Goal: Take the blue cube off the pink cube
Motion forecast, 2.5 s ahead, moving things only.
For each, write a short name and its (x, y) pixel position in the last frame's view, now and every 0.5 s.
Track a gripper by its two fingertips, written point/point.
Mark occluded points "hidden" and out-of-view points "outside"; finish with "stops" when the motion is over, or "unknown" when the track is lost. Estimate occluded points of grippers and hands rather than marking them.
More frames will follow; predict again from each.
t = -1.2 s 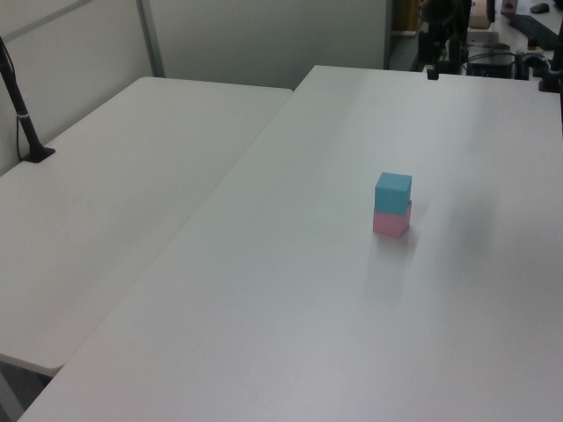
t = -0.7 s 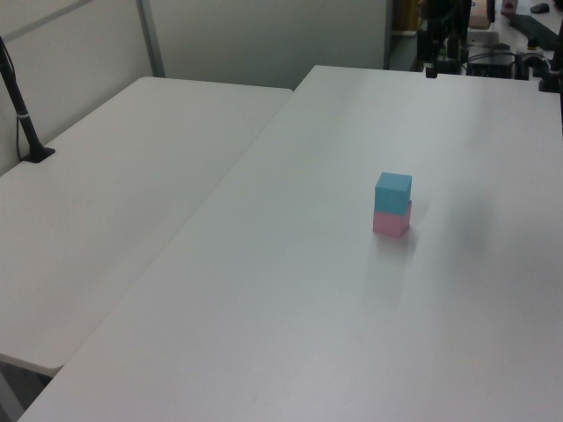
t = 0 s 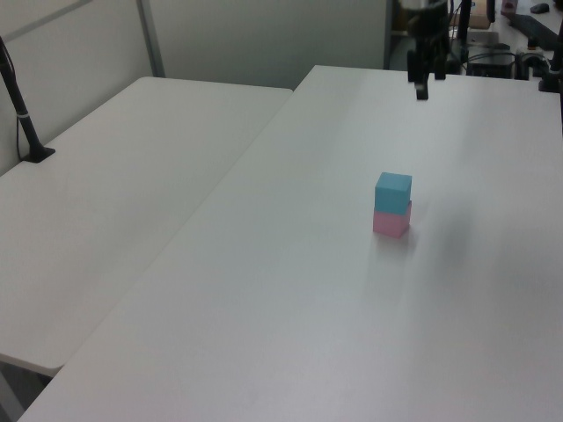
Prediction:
blue cube: (393, 193) (393, 193) (394, 193) (387, 172) (371, 167) (354, 184)
robot gripper: (422, 98)/(440, 79) (386, 173)/(399, 149) (388, 195)/(398, 172) (385, 179)/(393, 158) (369, 173)/(378, 154) (352, 189)/(360, 170)

